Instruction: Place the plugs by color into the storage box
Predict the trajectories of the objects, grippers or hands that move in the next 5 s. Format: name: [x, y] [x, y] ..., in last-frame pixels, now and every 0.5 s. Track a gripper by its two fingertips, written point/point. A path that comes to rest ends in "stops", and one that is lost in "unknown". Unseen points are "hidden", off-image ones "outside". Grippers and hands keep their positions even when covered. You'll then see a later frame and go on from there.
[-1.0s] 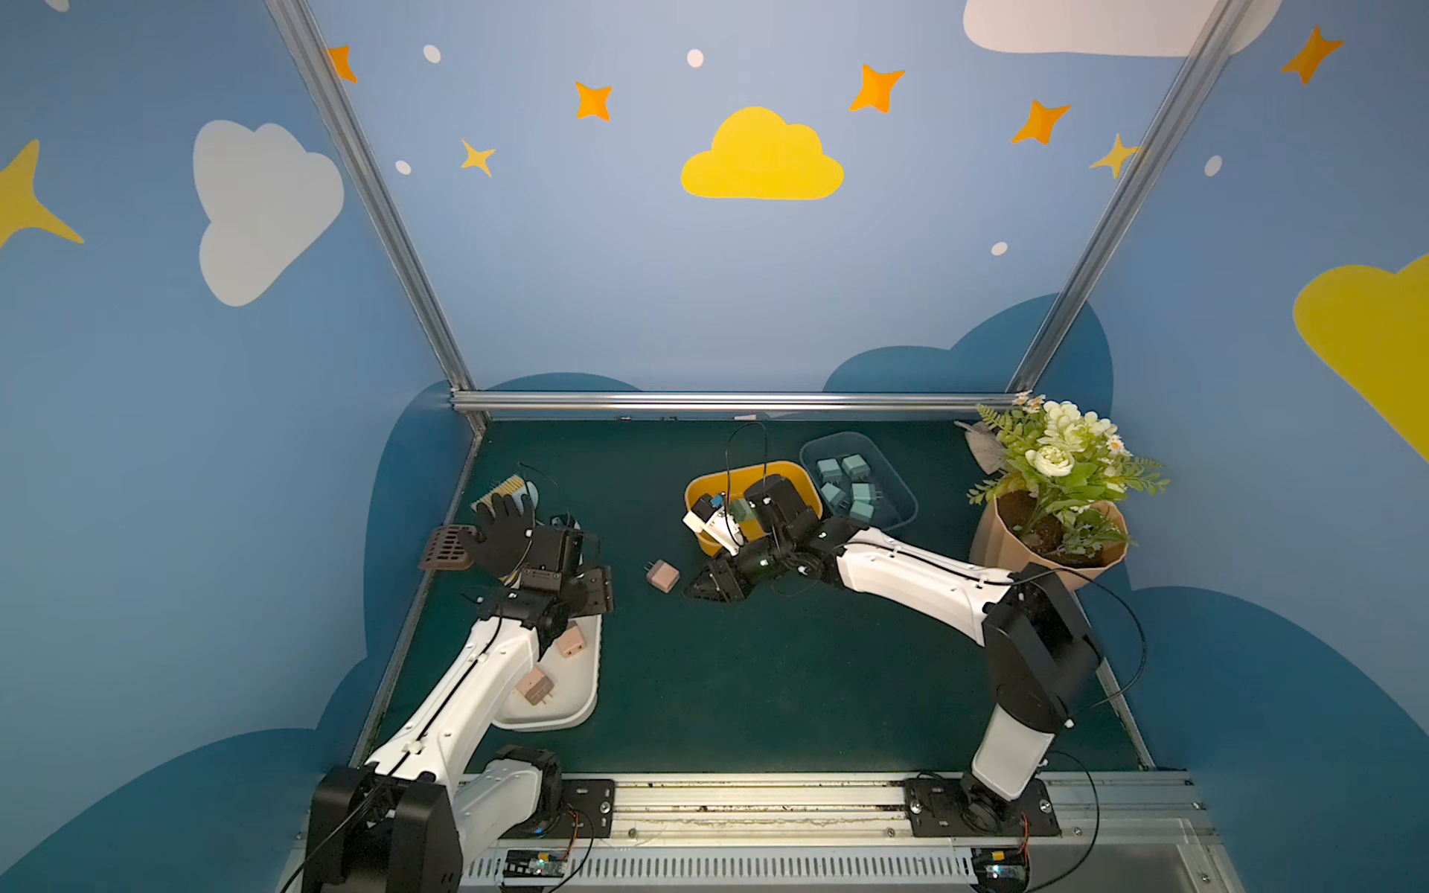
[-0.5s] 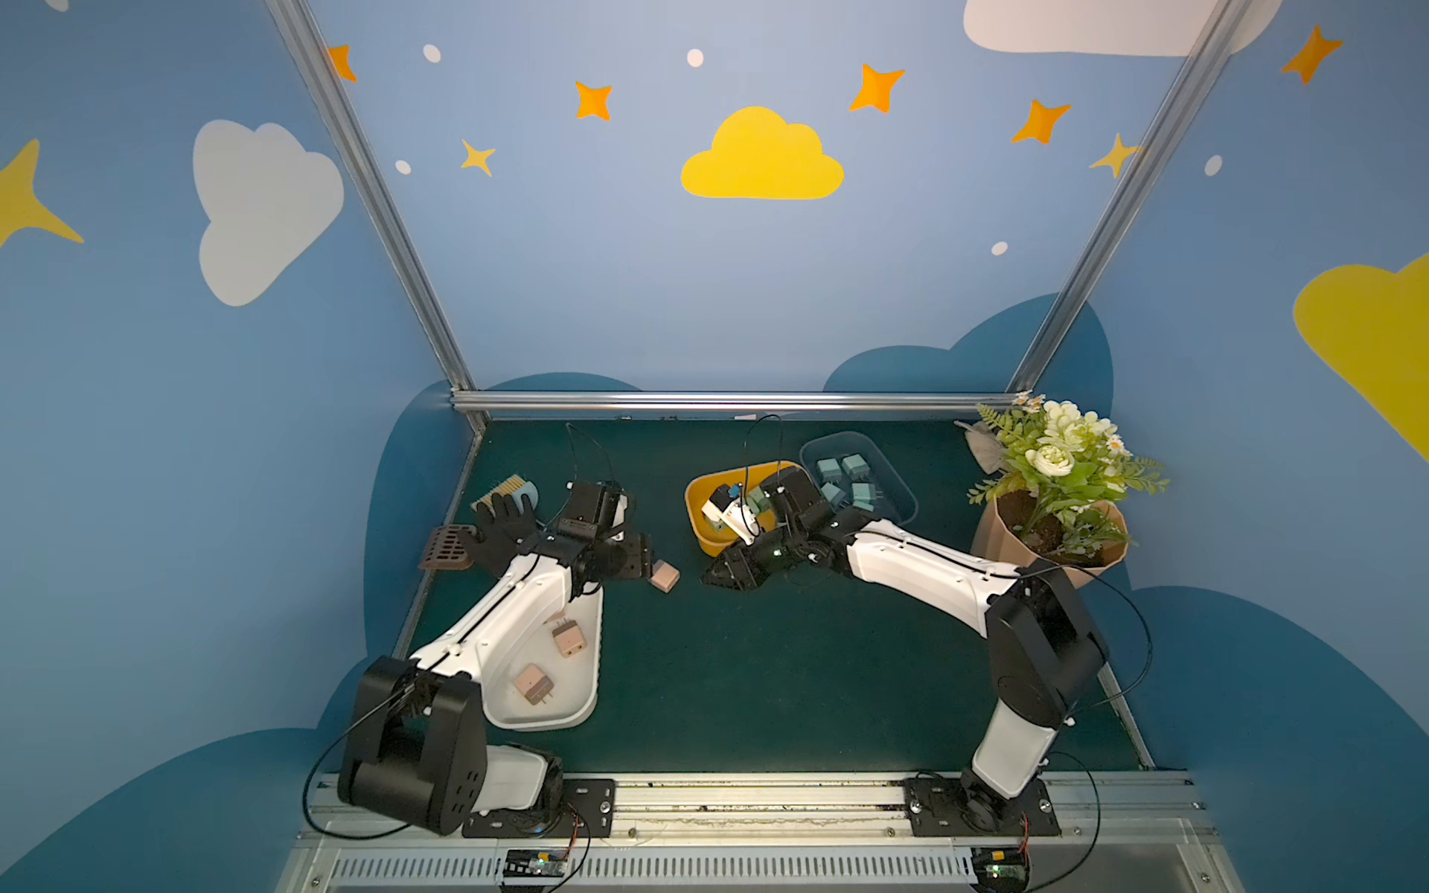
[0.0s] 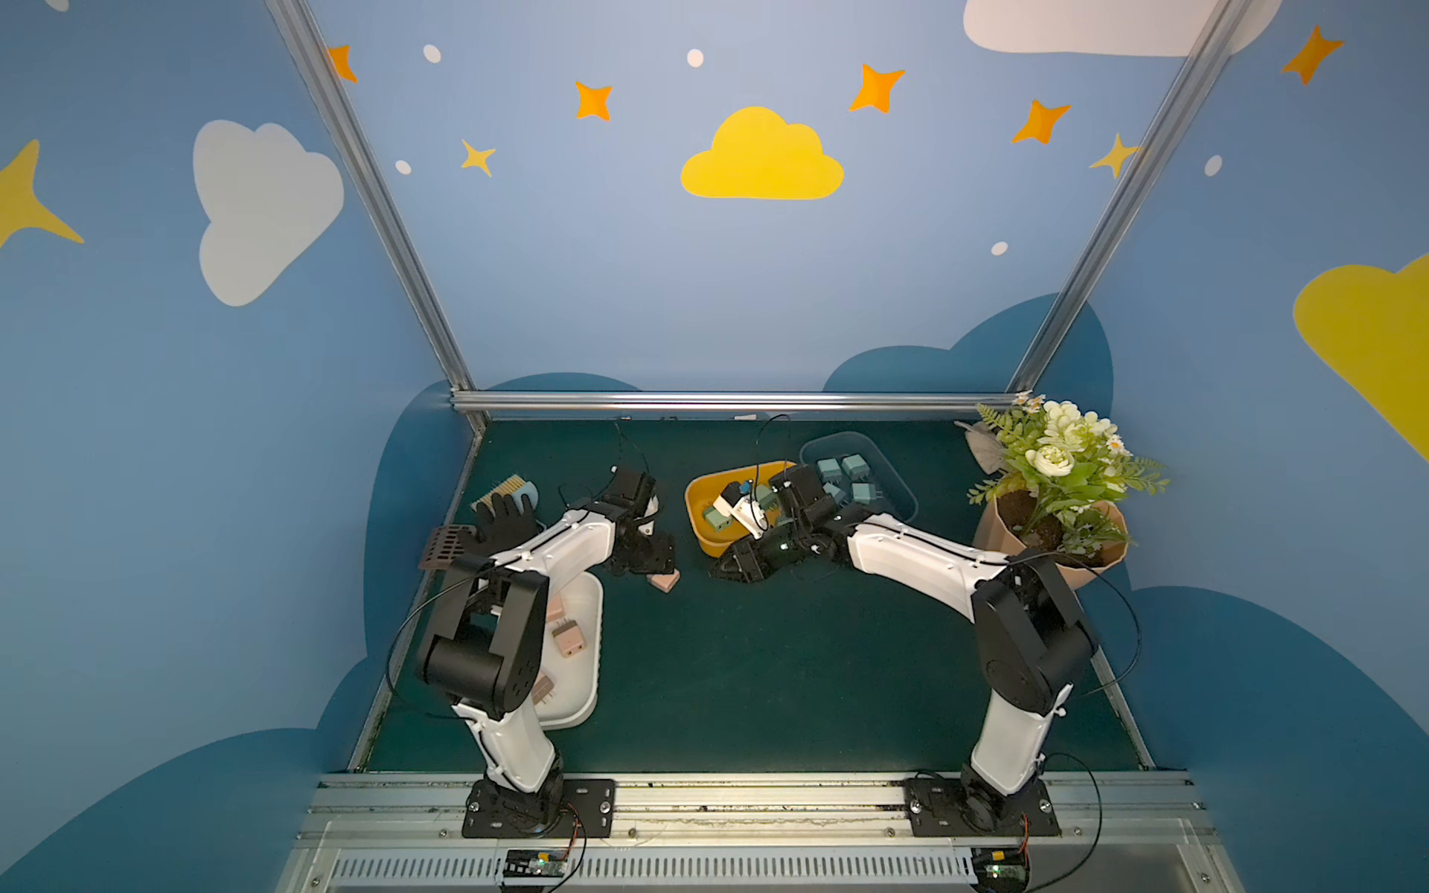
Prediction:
pink plug: [663, 578] [663, 578] [663, 580] [662, 577] [661, 574] hidden hidden hidden hidden hidden [547, 661]
robot's left gripper: [636, 563]/[672, 563] [646, 566]/[676, 569] [648, 573]/[679, 577] [649, 574]/[677, 579] [646, 567]/[675, 572] [614, 589]/[645, 589] [566, 642]/[598, 629] [541, 649]/[570, 629] [536, 651]/[563, 629] [531, 649]/[558, 626] [525, 646]/[566, 615]
robot's right gripper: [711, 573]/[721, 567] [713, 572]/[722, 567] [705, 572]/[714, 568] [696, 586]/[704, 581] [693, 587]/[701, 581] [691, 595]/[699, 588] [671, 601]/[679, 593] [666, 604]/[674, 596] [664, 605]/[673, 596] [663, 605]/[673, 595] [680, 595]/[694, 582]

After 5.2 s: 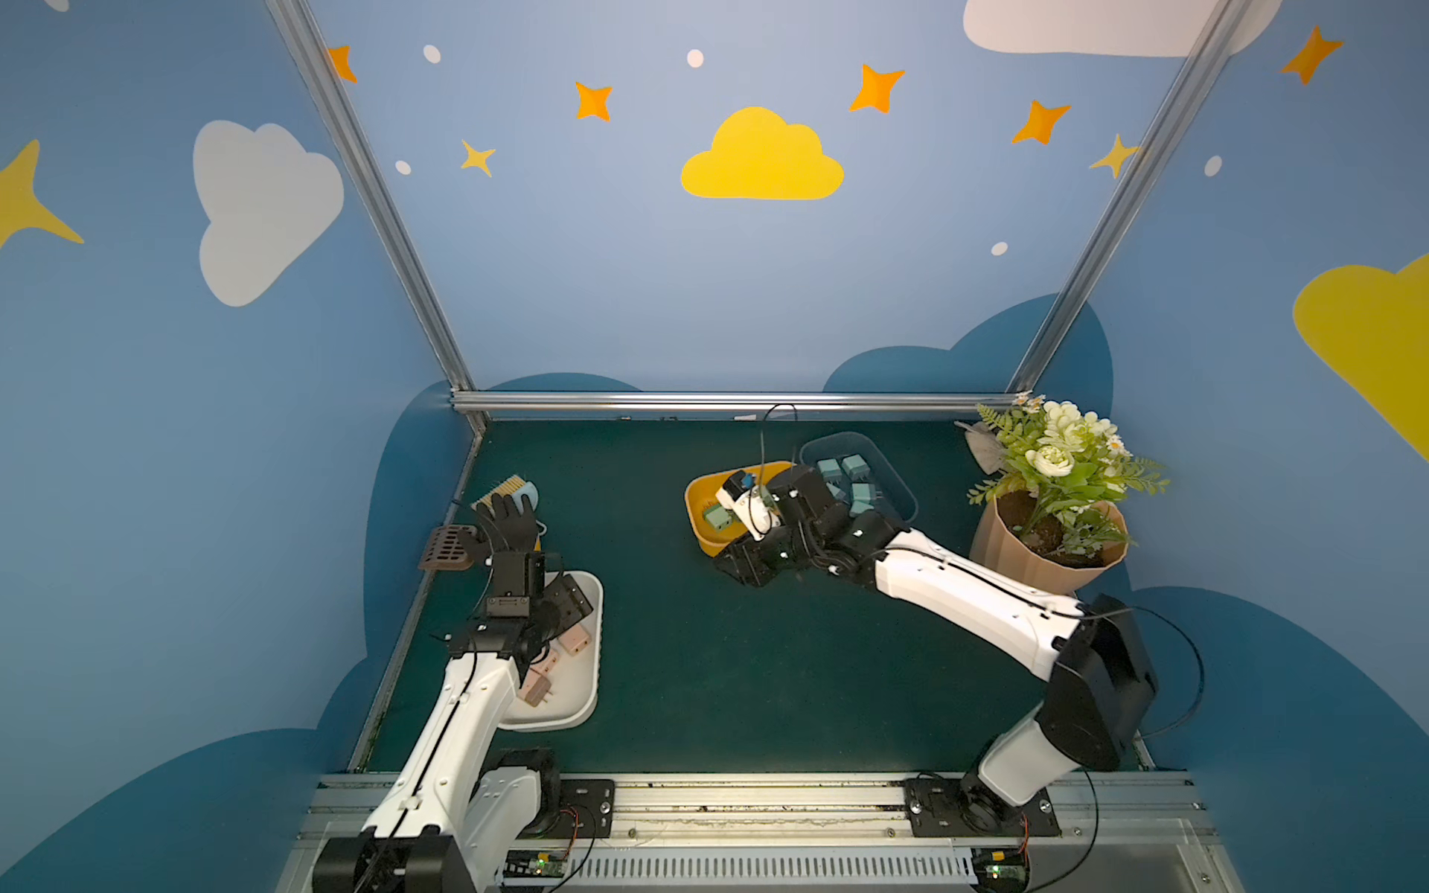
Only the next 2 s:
robot's left gripper: [538, 623]/[577, 596] [550, 526]/[595, 518] [550, 531]/[594, 529] [562, 540]/[606, 542] [553, 540]/[605, 540]
robot's right gripper: [713, 563]/[730, 550] [918, 503]/[962, 511] [928, 520]/[971, 525] [921, 557]/[958, 560] [921, 538]/[972, 544]

